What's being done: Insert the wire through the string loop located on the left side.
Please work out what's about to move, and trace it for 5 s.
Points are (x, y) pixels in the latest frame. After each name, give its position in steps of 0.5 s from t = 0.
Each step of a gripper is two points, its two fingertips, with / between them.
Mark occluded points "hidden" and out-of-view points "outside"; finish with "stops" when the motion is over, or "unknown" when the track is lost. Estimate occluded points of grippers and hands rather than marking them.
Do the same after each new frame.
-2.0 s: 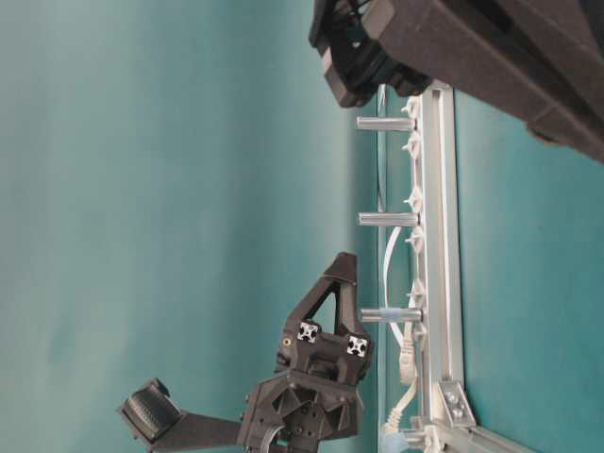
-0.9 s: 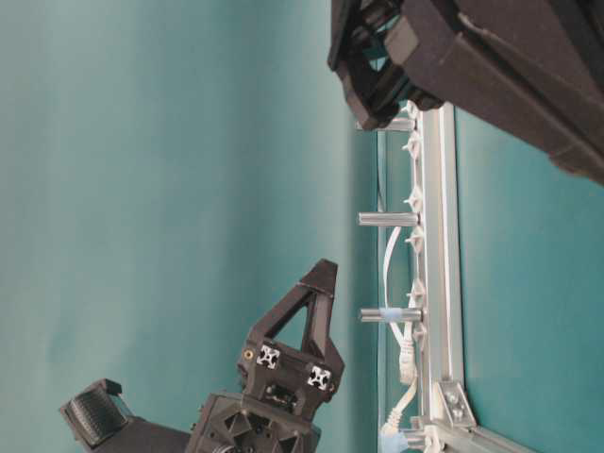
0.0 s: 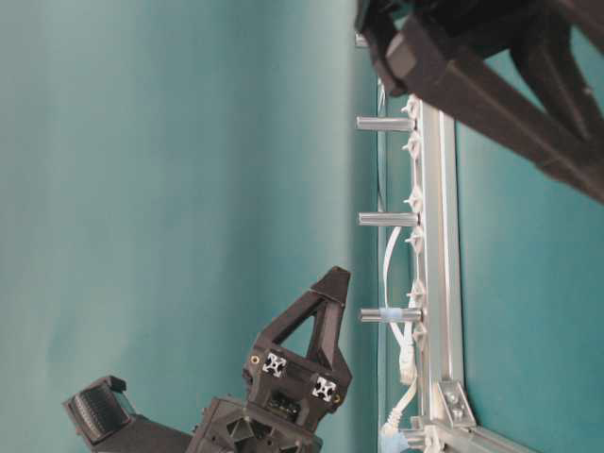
left gripper: (343, 270)/(338, 267) (344, 270)/(339, 267) (345, 270)/(340, 267) (360, 277)/(354, 274) (364, 279)/(358, 276) (364, 279)/(359, 276) (360, 288)/(353, 285) (352, 304)/(342, 303) (351, 319)/(337, 319) (362, 333)/(346, 329) (373, 346)/(354, 339)

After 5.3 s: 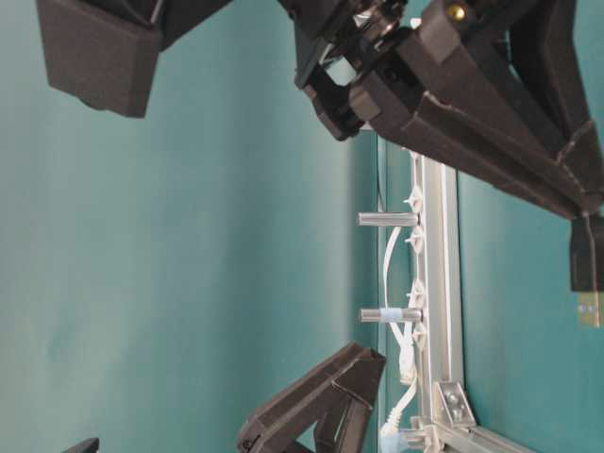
black USB cable: (589, 264) (575, 266) (567, 266) (565, 266) (565, 266) (565, 266) (565, 266) (565, 266) (551, 315) (568, 387) (572, 331)
left gripper: (379, 355)/(360, 345) (386, 357)/(365, 347) (389, 358)/(368, 348) (390, 359)/(368, 348) (384, 402)/(363, 385) outside outside outside outside outside outside
right gripper: (598, 200)/(582, 213) (584, 205)/(567, 218) (575, 208)/(558, 220) (574, 209)/(557, 221) (574, 209)/(557, 221) (574, 209)/(557, 221) (574, 209)/(557, 221) (574, 209)/(557, 221) (561, 256)/(543, 267) (578, 333)/(558, 343) (584, 387)/(563, 394)

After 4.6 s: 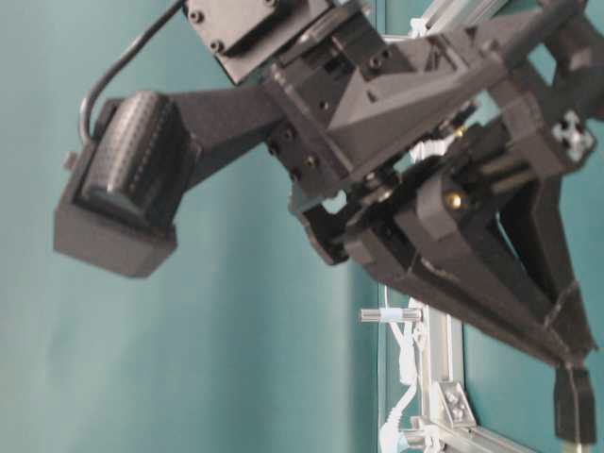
black USB cable: (575, 406) (571, 306) (567, 206) (576, 212) (578, 217) (578, 217) (578, 217) (578, 217) (578, 217) (586, 307) (599, 419)
right gripper: (585, 353)/(564, 363) (583, 398)/(563, 405) (582, 442)/(561, 446) (595, 451)/(573, 451) (598, 451)/(576, 451) (598, 451)/(576, 451) (598, 451)/(576, 451) (598, 451)/(576, 451) (597, 451)/(574, 451) (600, 444)/(570, 449) (602, 434)/(571, 443)

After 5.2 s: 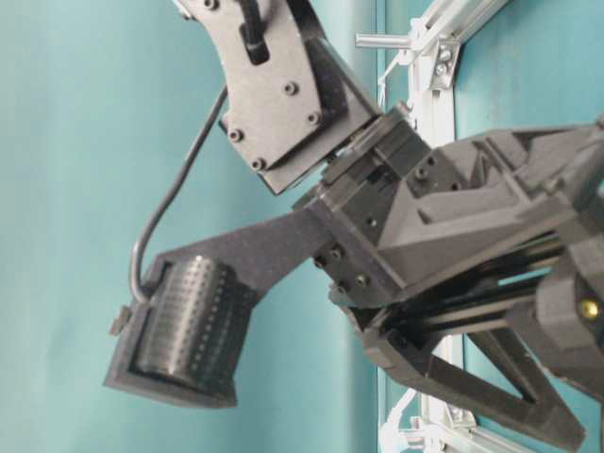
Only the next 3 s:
black USB cable: (602, 425) (585, 415) (595, 420) (600, 428) (601, 426) (601, 425) (601, 417)
right gripper: (602, 434)/(578, 442) (602, 434)/(579, 444) (602, 430)/(581, 440) (602, 430)/(582, 440) (602, 430)/(582, 440) (602, 426)/(539, 427) (526, 396)/(438, 385)

